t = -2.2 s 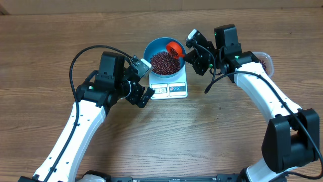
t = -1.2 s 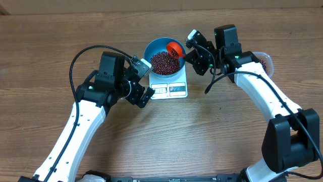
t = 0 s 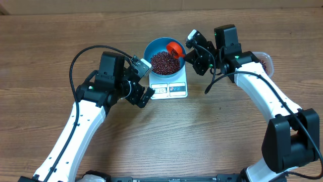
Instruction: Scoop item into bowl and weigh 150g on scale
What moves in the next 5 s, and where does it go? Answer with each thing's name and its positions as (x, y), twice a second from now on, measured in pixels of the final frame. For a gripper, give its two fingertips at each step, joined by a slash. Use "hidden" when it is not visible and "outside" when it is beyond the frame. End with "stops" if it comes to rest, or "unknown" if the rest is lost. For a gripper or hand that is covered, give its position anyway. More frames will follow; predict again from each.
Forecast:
red scoop with blue handle: (177, 52) (177, 51) (178, 50) (181, 47) (183, 47) (192, 41) hidden hidden hidden (241, 68) (244, 67)
robot's right gripper: (186, 57)/(186, 57) (186, 57)/(186, 57) (187, 57)/(187, 57) (190, 53)/(190, 53) (191, 57)/(191, 57) (201, 49)/(201, 49) (236, 55)/(236, 55) (256, 66)/(256, 66) (251, 72)/(251, 72) (244, 78)/(244, 78) (238, 75)/(238, 75)

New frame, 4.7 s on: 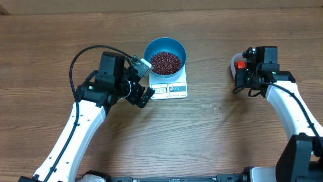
red scoop with blue handle: (241, 68) (245, 67) (250, 66) (245, 62) (234, 56) (219, 50) (190, 50) (179, 52) stops
robot's right gripper: (239, 77)/(239, 77) (239, 75)/(239, 75) (249, 73)/(249, 73) (250, 71)/(250, 71) (247, 61)/(247, 61) (221, 57)/(221, 57) (193, 56)/(193, 56) (185, 60)/(185, 60) stops

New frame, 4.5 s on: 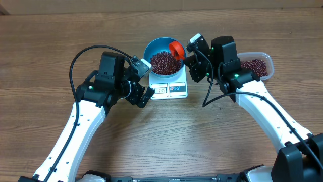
red scoop with blue handle: (179, 53) (179, 53) (179, 53) (179, 53) (185, 49) (211, 47) (248, 52) (268, 55) (274, 54) (266, 65) (258, 71)
robot's right gripper: (186, 60)/(186, 60) (186, 61)/(186, 61) (186, 60)/(186, 60) (185, 61)/(185, 61) (191, 56)/(191, 56) (216, 54)/(216, 54) (256, 59)/(256, 59) (275, 66)/(275, 66) (276, 65)/(276, 65) (263, 70)/(263, 70) (251, 65)/(257, 75)

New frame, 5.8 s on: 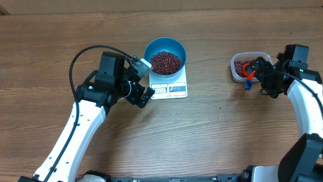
robot's left gripper: (134, 77)/(153, 92) (134, 77)/(153, 92) (134, 77)/(153, 92) (134, 77)/(153, 92) (134, 77)/(153, 92) (134, 77)/(153, 92) (137, 77)/(157, 90) (150, 89)/(173, 96) (151, 92)/(175, 94) (151, 91)/(174, 93) (151, 73)/(175, 82)
robot's right gripper: (246, 69)/(263, 85) (245, 72)/(268, 76) stops

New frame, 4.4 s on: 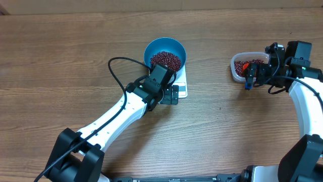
robot's left gripper: (151, 92)/(174, 93) (152, 77)/(176, 84) (126, 63)/(153, 72) (104, 80)/(130, 87) (92, 88)/(119, 93) (91, 106)/(116, 106) (86, 107)/(112, 106) stops
robot's right gripper: (245, 72)/(268, 75) (245, 72)/(268, 74) (245, 72)/(268, 74) (245, 72)/(269, 74) (245, 72)/(269, 74) (245, 72)/(269, 74) (245, 72)/(269, 74) (245, 72)/(269, 74) (245, 72)/(269, 74) (245, 72)/(269, 74) (251, 61)/(277, 62)

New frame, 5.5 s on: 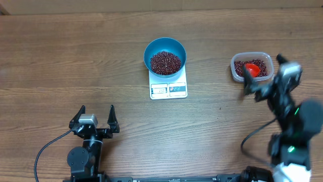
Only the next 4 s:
robot's right gripper: (243, 69)/(275, 59) (227, 98)/(254, 89) (224, 107)/(249, 99) (222, 108)/(249, 98) (228, 104)/(256, 99) stops

